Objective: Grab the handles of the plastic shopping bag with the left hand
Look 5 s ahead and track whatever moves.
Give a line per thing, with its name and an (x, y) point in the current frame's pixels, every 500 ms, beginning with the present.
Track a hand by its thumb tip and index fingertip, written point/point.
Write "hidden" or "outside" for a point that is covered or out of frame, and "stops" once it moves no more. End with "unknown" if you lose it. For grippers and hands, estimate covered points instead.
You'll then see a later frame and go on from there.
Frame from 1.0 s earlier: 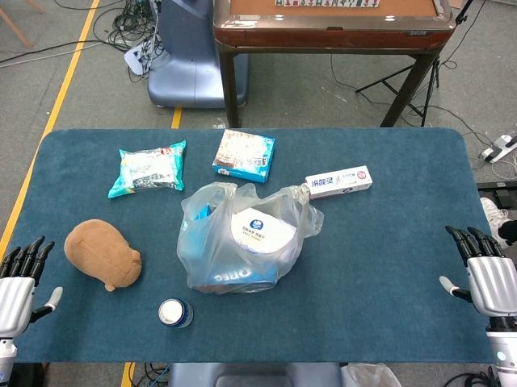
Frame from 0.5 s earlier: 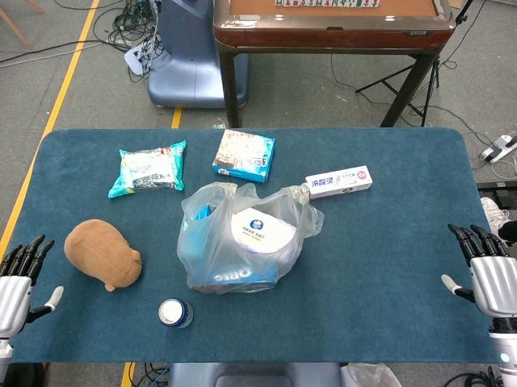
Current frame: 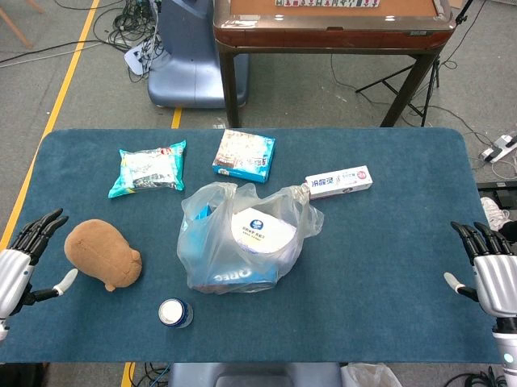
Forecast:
translucent plastic shopping bag with groceries: (244, 239) (244, 239) (244, 239) (244, 239) (245, 240) (245, 241) (247, 242) (248, 242) (250, 242) (253, 242) (256, 242)
left robot hand: (76, 271)/(67, 218) (132, 268)/(141, 207) (169, 259)/(193, 212) (197, 234)/(217, 199) (222, 230)/(233, 200) (246, 227)/(252, 201) (271, 230)/(271, 207) (284, 222)/(287, 207) (288, 217)/(297, 210) (299, 214)/(312, 207) (314, 216)/(332, 207)
right robot hand: (445, 274)/(452, 223) (446, 276)/(452, 224) (449, 278)/(456, 226) (455, 279)/(462, 228) (458, 280)/(468, 229) (463, 282)/(473, 231) (466, 283)/(477, 233) (466, 283)/(478, 233) (465, 282)/(477, 231) (467, 283)/(479, 232) (470, 284)/(482, 234)

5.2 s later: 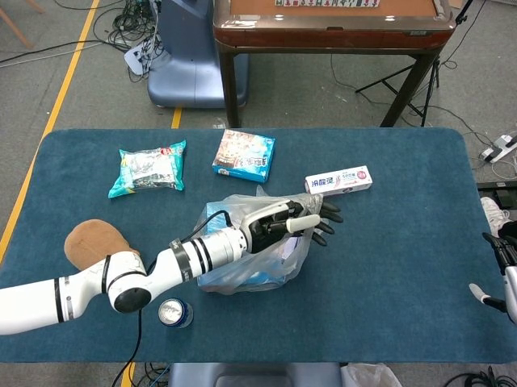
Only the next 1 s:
left robot hand: (320, 219)/(340, 210) (306, 230)/(316, 216) (280, 220)/(280, 206)

